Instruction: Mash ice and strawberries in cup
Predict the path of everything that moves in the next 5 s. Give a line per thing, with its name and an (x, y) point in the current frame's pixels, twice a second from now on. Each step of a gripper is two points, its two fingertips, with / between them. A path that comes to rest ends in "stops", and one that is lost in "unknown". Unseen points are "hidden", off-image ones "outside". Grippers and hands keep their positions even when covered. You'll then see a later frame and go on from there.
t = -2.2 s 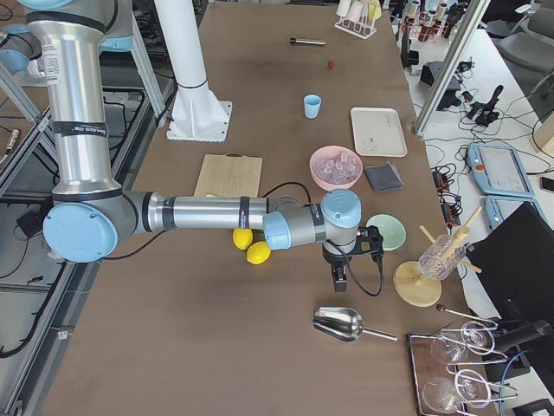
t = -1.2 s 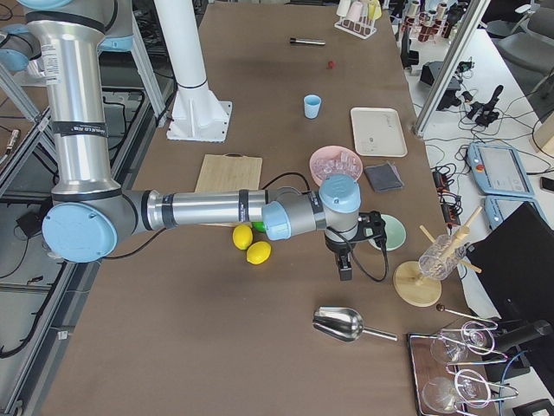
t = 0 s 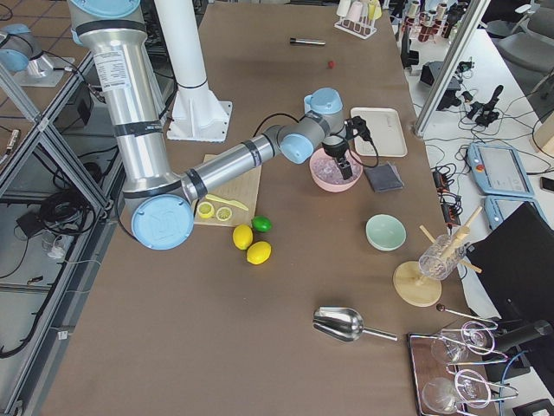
robot's right gripper: (336, 158)/(346, 176) (335, 145)/(346, 161) (339, 149)/(350, 162) (340, 152)/(351, 162) (340, 148)/(351, 156) (340, 145)/(350, 152) (339, 149)/(350, 155) (340, 153)/(349, 158) (341, 155)/(347, 158) (343, 156)/(347, 158) (346, 145)/(350, 148)

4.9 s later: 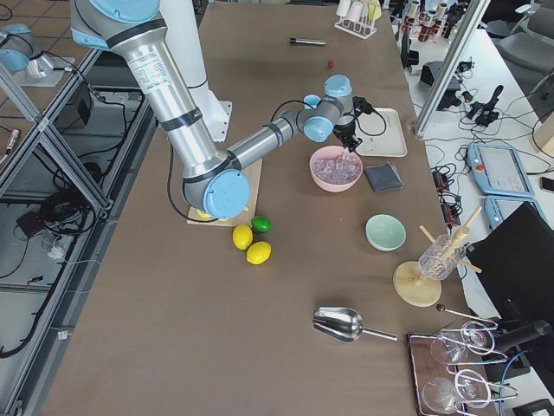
clear ice cube: (349, 153) (336, 133) (324, 113) (311, 94) (312, 96) (312, 99) (313, 101) hidden hidden hidden hidden
robot's right gripper: (347, 148)/(351, 151) (336, 122)/(339, 126) (317, 93)/(319, 97) (310, 89)/(312, 92) (311, 90)/(313, 93) (311, 91)/(314, 97) (311, 94)/(317, 104) (323, 113)/(330, 123) (339, 138)/(346, 148) (348, 151)/(354, 161) (348, 156)/(355, 163)

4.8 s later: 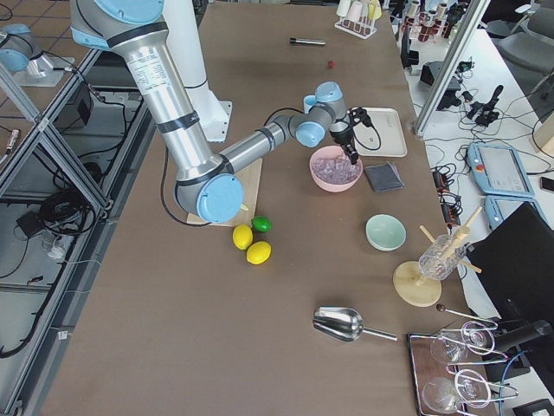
clear ice cube: (339, 168) (339, 168) (339, 168) (339, 168) (339, 168) (339, 168) (339, 168) (339, 168) (338, 151) (336, 131) (333, 111)
robot's right gripper: (348, 155)/(354, 163) (348, 157)/(355, 164) (343, 154)/(348, 162) (338, 151)/(340, 162) (340, 156)/(341, 168) (340, 160)/(341, 168) (339, 161)/(340, 169) (338, 161)/(339, 168) (339, 163)/(339, 167) (342, 143)/(343, 147) (334, 106)/(335, 110)

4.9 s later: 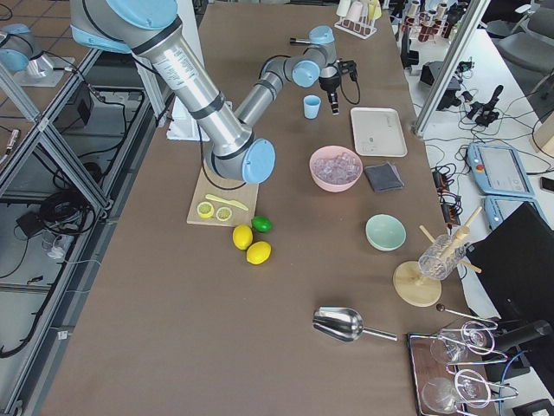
clear ice cube: (335, 114) (323, 96) (317, 94) (313, 94) hidden hidden hidden hidden hidden hidden hidden
robot's right gripper: (335, 111)/(336, 115) (323, 90)/(324, 94) (316, 90)/(316, 93) (313, 91)/(314, 94) (314, 85)/(316, 97) (323, 103)/(328, 117) (328, 130)/(333, 144) (332, 145)/(336, 160) (331, 153)/(340, 167) (330, 154)/(341, 169) (330, 161)/(336, 169)

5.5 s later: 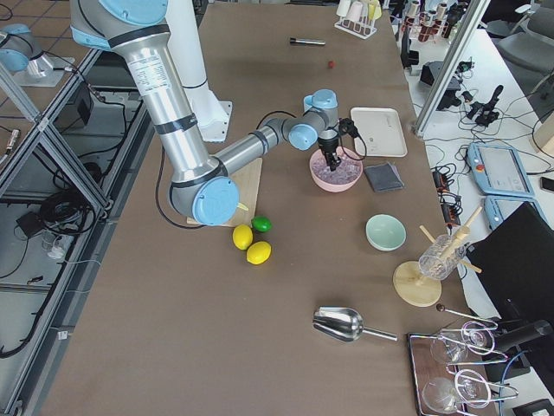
clear ice cube: (334, 172) (334, 172) (334, 172) (334, 172) (334, 170) (335, 151) (336, 120) (321, 105) hidden hidden hidden
robot's right gripper: (329, 165)/(333, 170) (326, 163)/(329, 168) (326, 164)/(332, 171) (326, 167)/(332, 175) (327, 168)/(330, 172) (333, 155)/(335, 159) (334, 119)/(336, 123) (319, 95)/(320, 98) (310, 94)/(311, 99) (313, 93)/(318, 107) (329, 128)/(337, 144)

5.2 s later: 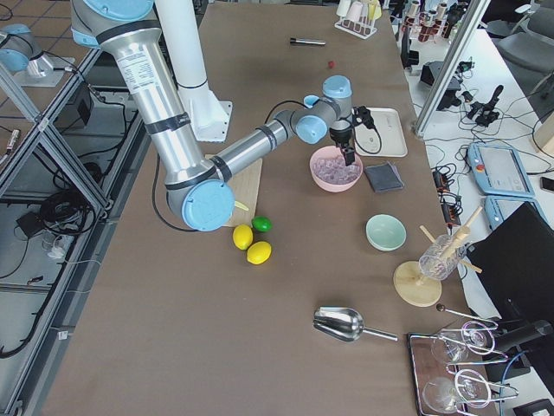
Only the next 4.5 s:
robot's left gripper: outside/(319, 3) (331, 26)/(332, 33) (341, 39)/(339, 48) (341, 44)/(338, 53) (339, 52)/(334, 61) (335, 56)/(332, 65) (332, 60)/(330, 67) (332, 63)/(331, 66) (336, 63)/(336, 67) (337, 69)/(337, 72)
robot's right gripper: (339, 147)/(348, 164) (358, 187)/(371, 207) (357, 228)/(371, 253) (350, 261)/(363, 290) (342, 269)/(355, 299) (344, 266)/(357, 295) (345, 265)/(358, 294) (346, 264)/(358, 293) (345, 267)/(356, 298) (346, 270)/(352, 301)

